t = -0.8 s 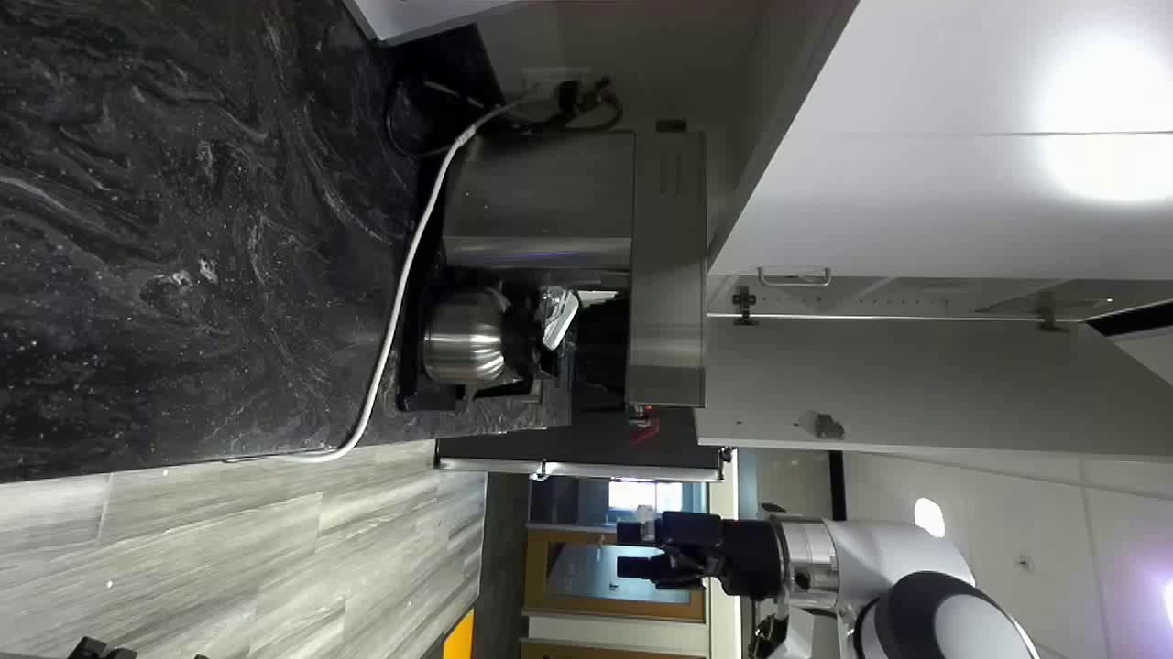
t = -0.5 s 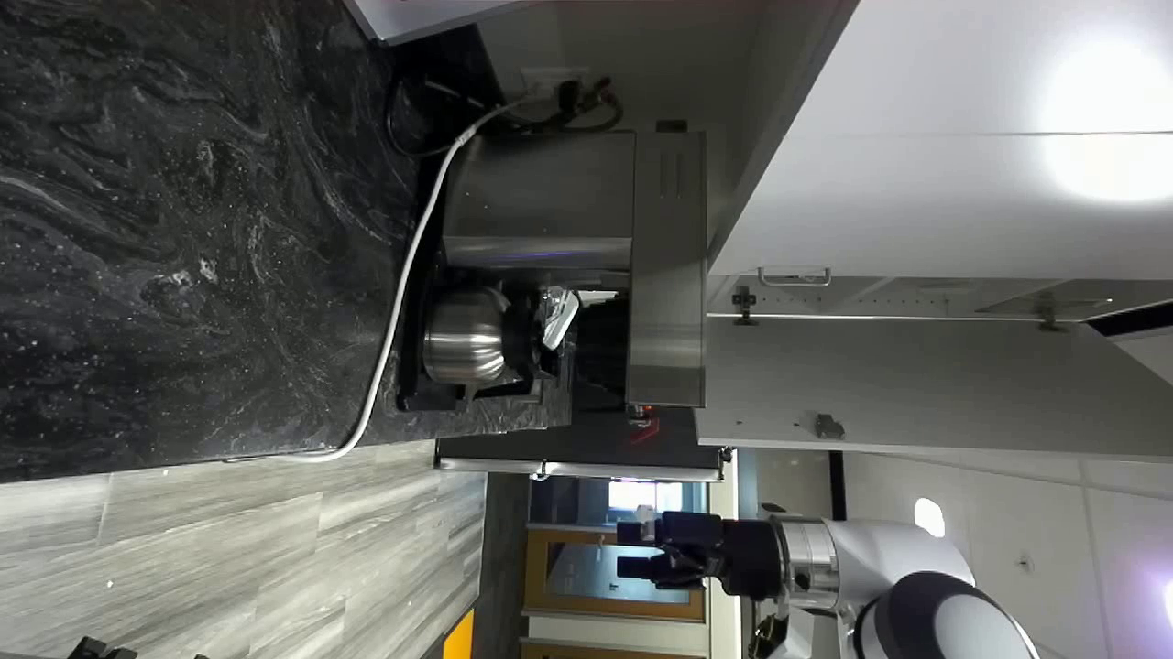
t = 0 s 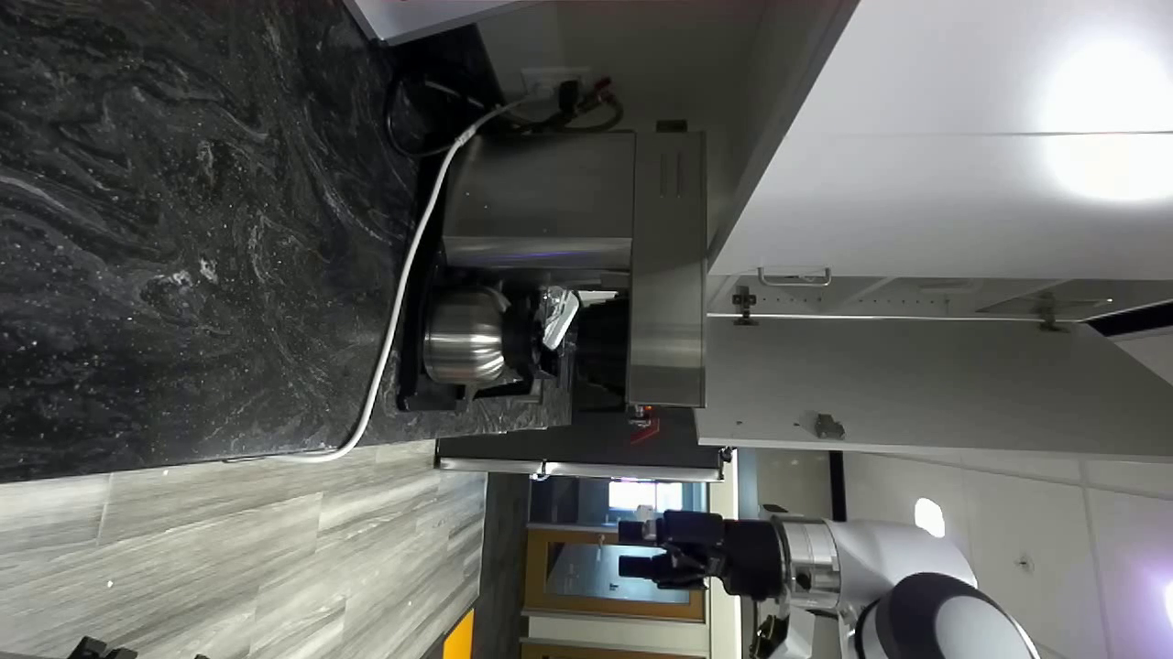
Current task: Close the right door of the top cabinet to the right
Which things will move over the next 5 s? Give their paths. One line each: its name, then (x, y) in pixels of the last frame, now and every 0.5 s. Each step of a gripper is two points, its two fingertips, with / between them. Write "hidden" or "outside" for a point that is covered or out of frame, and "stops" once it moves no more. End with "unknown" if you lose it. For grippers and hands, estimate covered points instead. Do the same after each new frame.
gripper: (619, 563)/(618, 533) (679, 566)/(678, 532) (763, 537)/(770, 501) (804, 525)/(813, 487) (804, 524)/(813, 487) (830, 540)/(842, 502) (812, 521)/(834, 493) (808, 507)/(834, 484) (800, 513)/(827, 488) (795, 501)/(827, 477) (780, 495)/(812, 471)

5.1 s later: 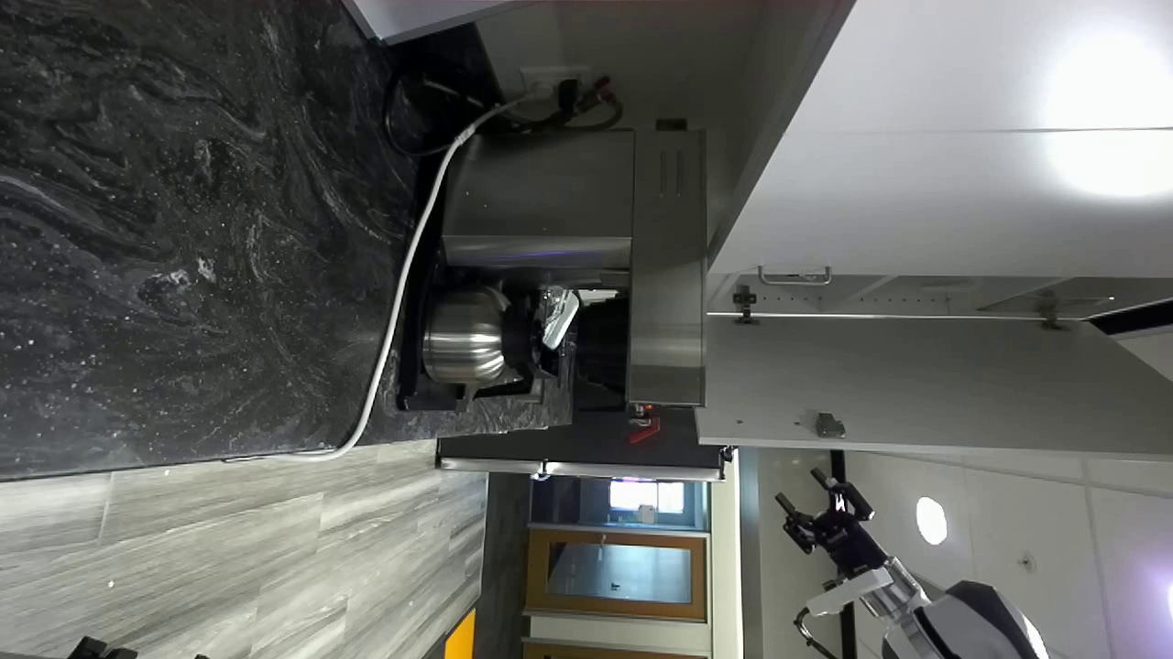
white cabinet door with metal handle: (927, 379) (927, 379) (928, 378) (932, 374) (939, 364) (943, 348) (947, 332) (946, 320) (944, 311) (939, 303) (937, 300)
gripper: (779, 494)/(811, 471) (781, 480)/(797, 469) (776, 450)/(776, 449) (772, 432)/(772, 431) (771, 411)/(772, 411) (773, 379)/(774, 379) (776, 348)/(777, 348) (787, 328)/(787, 328) (791, 307)/(791, 307) (785, 293)/(785, 293) (794, 297)/(794, 297)

